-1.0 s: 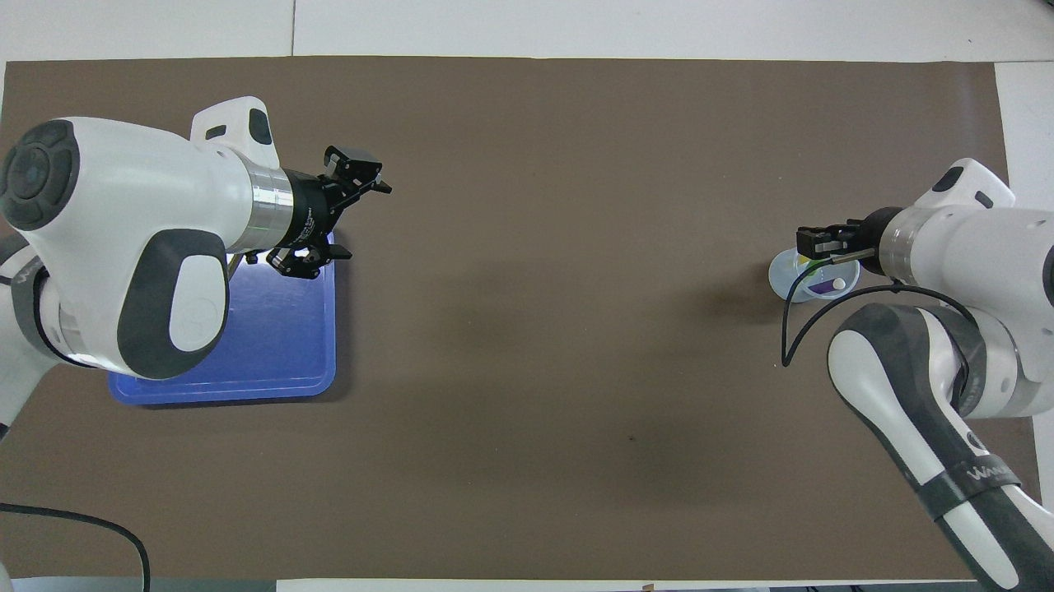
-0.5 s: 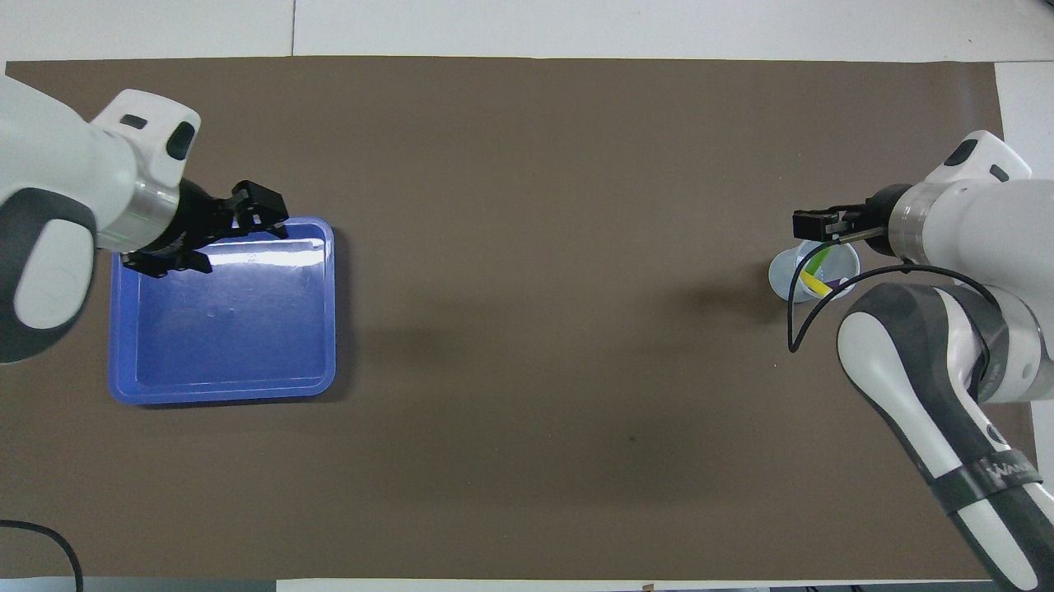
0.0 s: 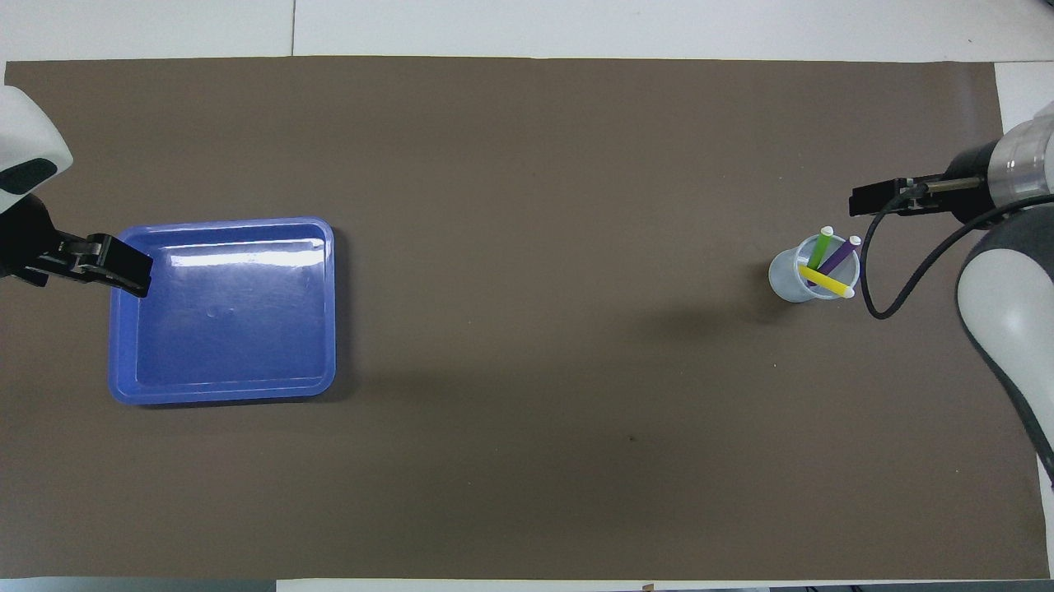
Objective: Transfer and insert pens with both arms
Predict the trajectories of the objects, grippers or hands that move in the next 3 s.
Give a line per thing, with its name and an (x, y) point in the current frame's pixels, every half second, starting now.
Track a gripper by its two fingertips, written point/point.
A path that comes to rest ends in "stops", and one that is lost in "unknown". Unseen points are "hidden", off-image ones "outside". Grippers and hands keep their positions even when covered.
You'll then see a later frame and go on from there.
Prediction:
robot's left gripper: (139, 285)/(44, 276) (153, 249)/(62, 242) (157, 245)/(70, 241) (156, 245)/(68, 241) (149, 263)/(60, 259) stops
robot's right gripper: (938, 201)/(859, 205) (963, 209)/(879, 206) (961, 220)/(873, 217) (973, 224)/(880, 220) (996, 234)/(900, 229) (1021, 248)/(923, 240) (1021, 255)/(922, 247)

